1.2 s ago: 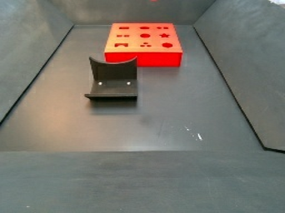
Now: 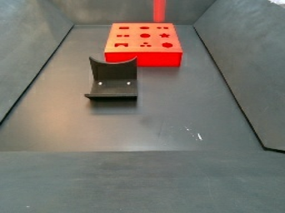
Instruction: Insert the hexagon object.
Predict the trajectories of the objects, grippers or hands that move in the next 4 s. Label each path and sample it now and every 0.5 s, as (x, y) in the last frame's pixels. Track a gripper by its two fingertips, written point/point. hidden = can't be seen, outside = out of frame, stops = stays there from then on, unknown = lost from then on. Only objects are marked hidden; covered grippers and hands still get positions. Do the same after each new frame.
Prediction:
red hexagonal peg: (159, 9) (163, 13) (166, 15) (168, 17) (170, 19) (170, 21) (170, 22) (169, 25) (169, 28)
robot gripper: outside outside outside outside (167, 3)/(179, 1) (167, 6)/(178, 4) (167, 9)/(178, 6) (166, 14)/(177, 11) (165, 19)/(176, 16)

